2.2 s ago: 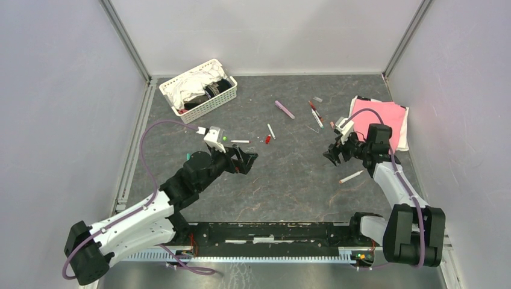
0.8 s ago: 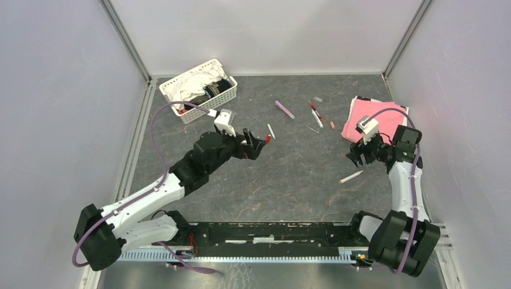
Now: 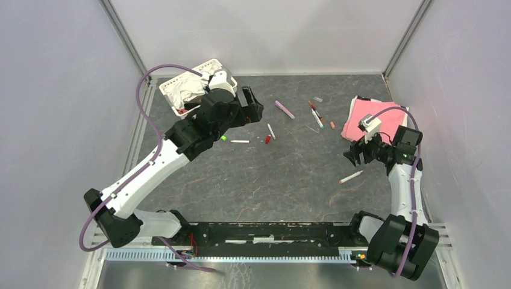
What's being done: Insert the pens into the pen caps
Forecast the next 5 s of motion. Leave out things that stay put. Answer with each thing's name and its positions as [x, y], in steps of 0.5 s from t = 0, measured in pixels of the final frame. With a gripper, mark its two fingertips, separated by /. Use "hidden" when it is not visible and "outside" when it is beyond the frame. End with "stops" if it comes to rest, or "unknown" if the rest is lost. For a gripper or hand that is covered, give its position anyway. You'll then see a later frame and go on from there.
robot's left gripper: [238, 111]/[261, 107] [228, 99]/[247, 84] [228, 100]/[243, 82] [234, 129]/[253, 128] [234, 123]/[250, 126] [232, 132]/[248, 134] [231, 133]/[247, 135] [230, 135]/[246, 137] stops
robot's right gripper: [344, 153]/[358, 142] [343, 153]/[357, 143] [342, 156]/[356, 146] [330, 130]/[342, 117] [319, 118]/[327, 108] [316, 119]/[321, 115] [316, 120]/[321, 116] [317, 121]/[321, 118] [317, 122]/[321, 119] [318, 125]/[321, 123] [319, 125]/[320, 124]

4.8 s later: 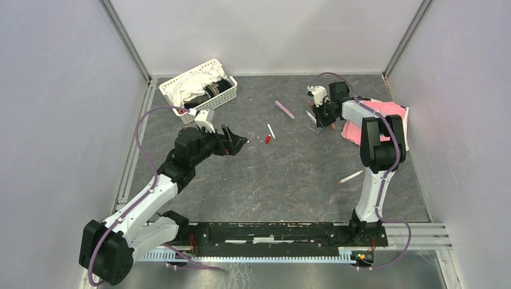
white pen with teal tip: [314, 120] [313, 127] [307, 137] [295, 146] [293, 148] stops
robot's left gripper: [230, 137]/[246, 139] [232, 141]/[247, 142] [240, 145]/[251, 145] [263, 149]/[272, 147] [280, 142]/[288, 140] [288, 139]/[288, 139] [291, 143]/[291, 143] [291, 141]/[291, 141] [289, 141]/[291, 141] [253, 132]/[267, 135] [194, 134]/[210, 133]
robot's right gripper: [318, 125]/[321, 124] [320, 132]/[321, 131] [314, 144]/[315, 143] [299, 152]/[300, 151] [291, 152]/[292, 151] [289, 153]/[289, 152] [282, 161]/[283, 156] [282, 157]/[282, 156] [282, 157]/[282, 156] [284, 158]/[284, 156] [288, 157]/[289, 156]

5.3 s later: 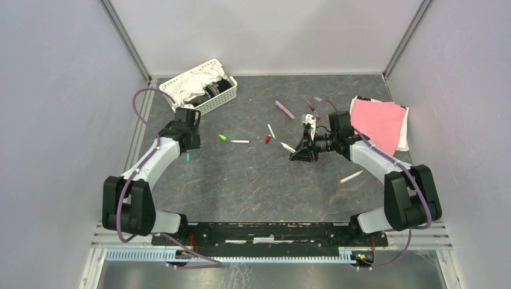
white pen with teal tip: [290, 149] [290, 149] [291, 149] [292, 150] [295, 156] [299, 162] [302, 164] [303, 161] stops
teal pen cap: [188, 157] [189, 157] [192, 157] [204, 157] hidden hidden hidden [254, 173] stops
robot's left gripper: [182, 145]/[193, 144] [183, 157]/[190, 156] [187, 157]/[191, 156] [204, 156]/[204, 156] [242, 171]/[242, 171] [255, 174]/[256, 175] [249, 161]/[254, 168] [251, 170]/[251, 170] [251, 177]/[251, 177] [252, 174]/[252, 174] [247, 163]/[247, 163]
robot's right gripper: [290, 158]/[290, 156] [291, 157]/[291, 156] [291, 158]/[291, 156] [292, 158]/[292, 156] [297, 159]/[297, 156] [302, 164]/[302, 162] [303, 164]/[303, 162] [304, 163]/[304, 160] stops

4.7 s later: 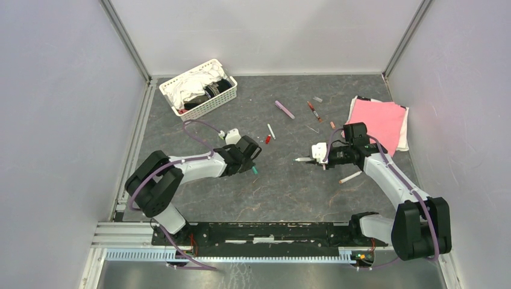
white pen with teal tip: [305, 159] [305, 159] [305, 159] [305, 159] [305, 159] [305, 159] [304, 160] [293, 163] [283, 167] [274, 178] [269, 183]
robot's left gripper: [248, 164]/[248, 164] [242, 166]/[255, 163] [246, 170]/[256, 167] [249, 172]/[258, 169] [252, 169]/[255, 169] stops
robot's right gripper: [306, 161]/[306, 158] [306, 161]/[306, 158] [305, 161]/[305, 158] [305, 161]/[305, 158] [305, 161]/[305, 158] [304, 163]/[304, 160] [303, 164]/[303, 161] [295, 170]/[295, 168] [281, 177]/[282, 176] [272, 188]/[273, 187] [266, 192]/[267, 192]

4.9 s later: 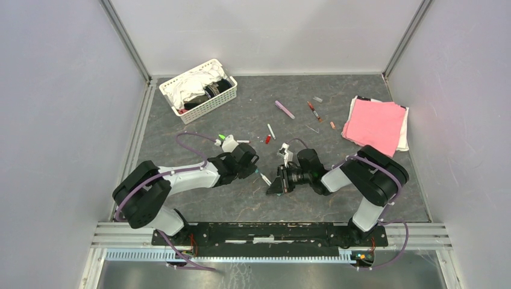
white pen with teal tip: [269, 184] [267, 183] [267, 183] [267, 183] [267, 183] [267, 182] [270, 176] [278, 156] [281, 144] [284, 144] [287, 143]
teal pen cap: [258, 172] [257, 172] [257, 172] [257, 172] [257, 172] [258, 171] [263, 167] [271, 147] [275, 136] [278, 136] [279, 136]
robot's left gripper: [254, 167]/[254, 167] [254, 167]/[254, 167] [254, 167]/[254, 167] [254, 167]/[254, 167] [254, 167]/[254, 167] [257, 169]/[257, 169] [260, 165]/[260, 165] [269, 144]/[270, 144] [276, 155]/[286, 151] [259, 144]/[276, 157] [266, 117]/[277, 136]
robot's right gripper: [266, 192]/[267, 192] [265, 192]/[266, 192] [264, 192]/[265, 191] [264, 191]/[265, 191] [264, 191]/[265, 190] [265, 189]/[266, 189] [268, 184]/[269, 183] [273, 161]/[275, 159] [277, 151]/[278, 149] [282, 154]/[283, 152] [281, 152]/[281, 149]

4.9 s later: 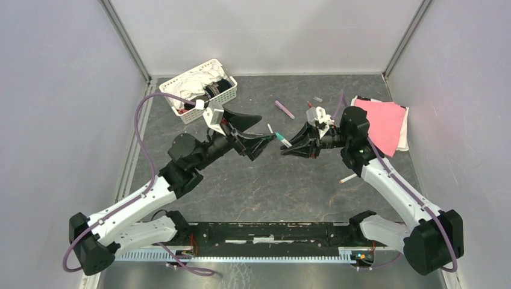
robot's left gripper: [263, 118]/[276, 134] [277, 122]/[283, 139] [285, 128]/[288, 135] [285, 128]/[288, 133] [286, 128]/[287, 130] [285, 127]/[289, 134] [278, 118]/[287, 131] [284, 124]/[285, 125] [284, 120]/[284, 120] [289, 123]/[289, 123] [295, 124]/[295, 124]

